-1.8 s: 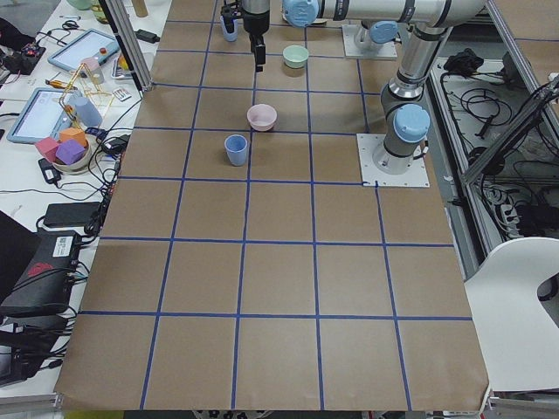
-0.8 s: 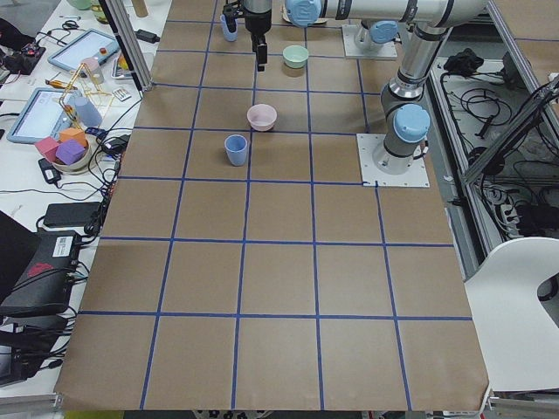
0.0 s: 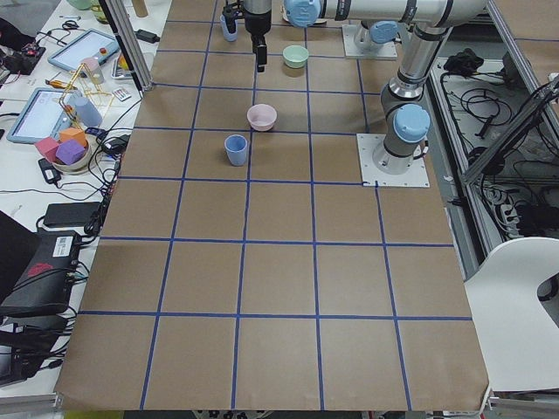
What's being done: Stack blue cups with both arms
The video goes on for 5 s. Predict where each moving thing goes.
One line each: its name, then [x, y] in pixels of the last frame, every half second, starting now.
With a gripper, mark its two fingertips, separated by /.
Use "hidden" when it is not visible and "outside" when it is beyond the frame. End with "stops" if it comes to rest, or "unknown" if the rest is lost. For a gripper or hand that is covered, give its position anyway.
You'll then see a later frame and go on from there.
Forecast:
blue cup: [236, 150] [236, 150] [236, 150] [236, 150] [236, 150] [231, 145] [225, 129] [226, 104] [228, 79] stops
right gripper: [261, 72]/[262, 67] [255, 78]/[256, 72] [248, 92]/[249, 87] [238, 128]/[238, 122] [234, 143]/[234, 138] [229, 138]/[229, 134] [223, 120]/[223, 118] [225, 96]/[225, 94] [227, 71]/[227, 69] [226, 68]/[226, 66] [232, 67]/[232, 63]

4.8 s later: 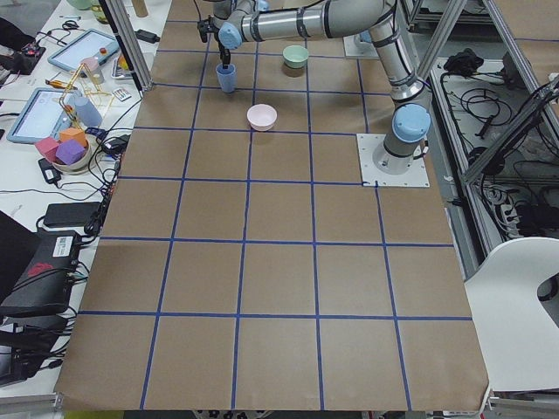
blue cup: hidden hidden [228, 38] [227, 43] [225, 48] [223, 54] [223, 60] [224, 67] stops
left gripper: outside outside [227, 30]/[227, 28] [226, 34]/[226, 32] [225, 40]/[225, 38] [223, 46]/[223, 44] [223, 50]/[223, 47] [224, 54]/[224, 49] [223, 39]/[223, 34] [222, 27]/[222, 23] outside
right gripper: [225, 70]/[225, 66] [243, 62]/[243, 58] [261, 54]/[261, 49] [263, 55]/[263, 51] [260, 60]/[260, 55] [256, 65]/[257, 60] stops

